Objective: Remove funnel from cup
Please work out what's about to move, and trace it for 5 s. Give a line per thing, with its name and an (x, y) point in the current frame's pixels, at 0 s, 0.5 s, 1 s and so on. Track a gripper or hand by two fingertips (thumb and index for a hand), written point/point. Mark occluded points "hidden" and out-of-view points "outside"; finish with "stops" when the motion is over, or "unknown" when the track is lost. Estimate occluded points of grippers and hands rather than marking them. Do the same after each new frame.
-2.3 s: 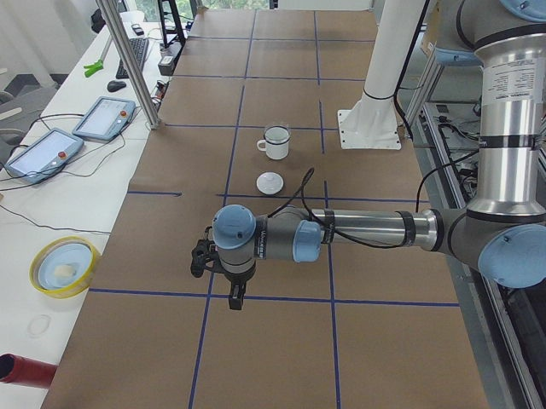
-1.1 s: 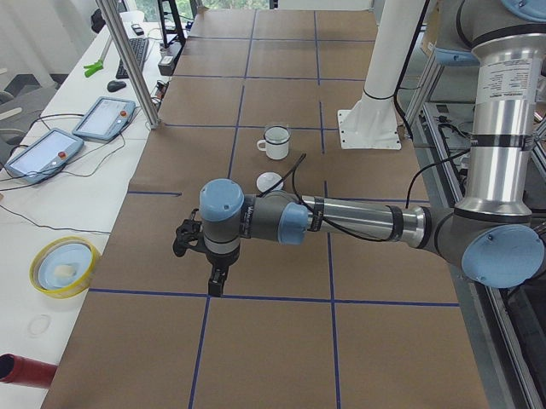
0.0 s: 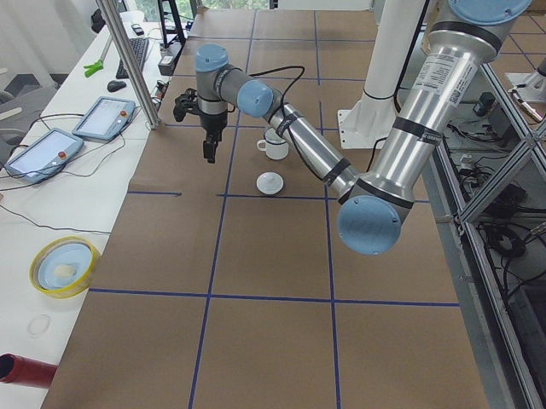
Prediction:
clear glass funnel: (276, 133) (276, 133) (276, 133) (276, 133) (276, 133) (276, 133) (276, 133) (277, 133) (280, 128) (284, 122) (267, 117)
robot's left gripper: (212, 164)/(219, 144) (236, 138)/(238, 121) (259, 128)/(259, 113) (277, 124)/(276, 110) (282, 130)/(281, 118) (284, 131)/(283, 123) (283, 130)/(282, 124) (280, 131)/(280, 126) (281, 126)/(281, 124) (284, 115)/(284, 115) (270, 99)/(270, 98)

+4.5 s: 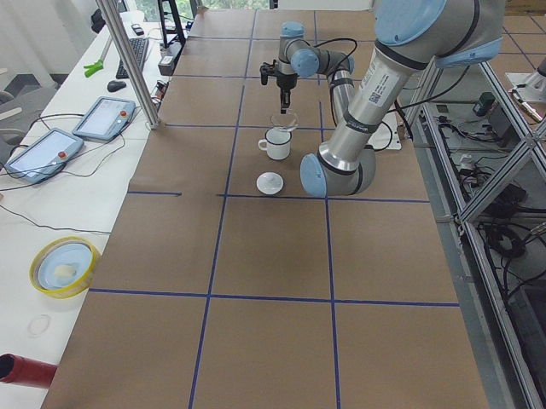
clear glass funnel: (284, 122) (265, 116) (246, 111) (227, 125) (217, 141) (212, 153) (210, 158) (209, 164) stops
robot's left gripper: (283, 114)/(283, 114) (269, 97)/(268, 97) (243, 98)/(242, 97) (217, 117)/(217, 116) (205, 131)/(204, 130) (208, 142)/(208, 141) (206, 146)/(205, 145) (203, 153)/(203, 152) (204, 156)/(202, 154) (211, 161)/(200, 143) (223, 155)/(214, 135)

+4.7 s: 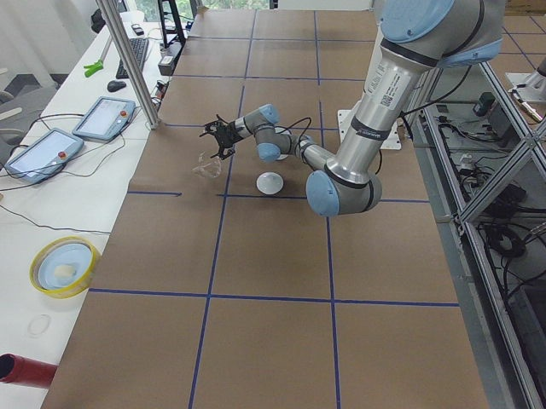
robot's left gripper: (212, 157)/(203, 138) (231, 153)/(223, 133) (251, 157)/(246, 139) (263, 172)/(264, 155) (266, 183)/(268, 166) (266, 185)/(267, 170) (266, 185)/(267, 172) (266, 186)/(267, 174) (270, 186)/(270, 174) stops

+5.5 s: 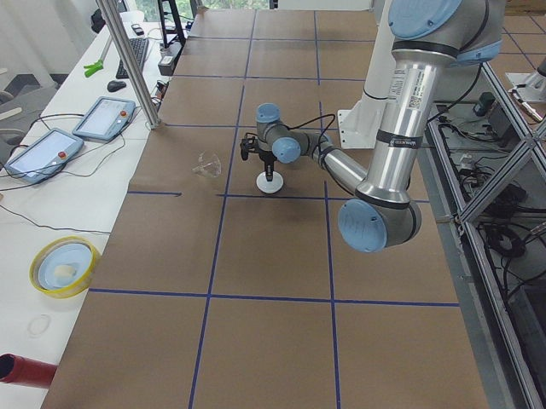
white round lid: (270, 181) (270, 157) (270, 134) (273, 132) (276, 130) stops
robot's left gripper: (271, 181)/(271, 174) (265, 161)/(265, 155) (272, 132)/(270, 126) (276, 125)/(274, 120) (277, 129)/(276, 123) (278, 129)/(277, 124) (280, 130)/(278, 124) (280, 131)/(279, 125) (280, 132)/(279, 126) (281, 134)/(277, 122) (282, 131)/(277, 117)

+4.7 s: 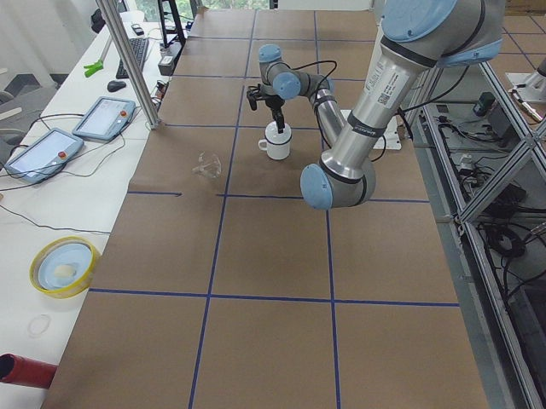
human hand on the right: outside outside outside outside outside outside outside outside outside (49, 22)/(56, 26) (78, 23)/(84, 26)
robot's left gripper: (281, 134)/(277, 120) (283, 126)/(278, 112) (279, 120)/(275, 104) (276, 123)/(272, 107) (275, 123)/(272, 107) (276, 125)/(273, 109) (278, 122)/(274, 106) (259, 116)/(256, 98) (229, 148)/(233, 129) (197, 223)/(208, 201) (218, 296)/(229, 268)

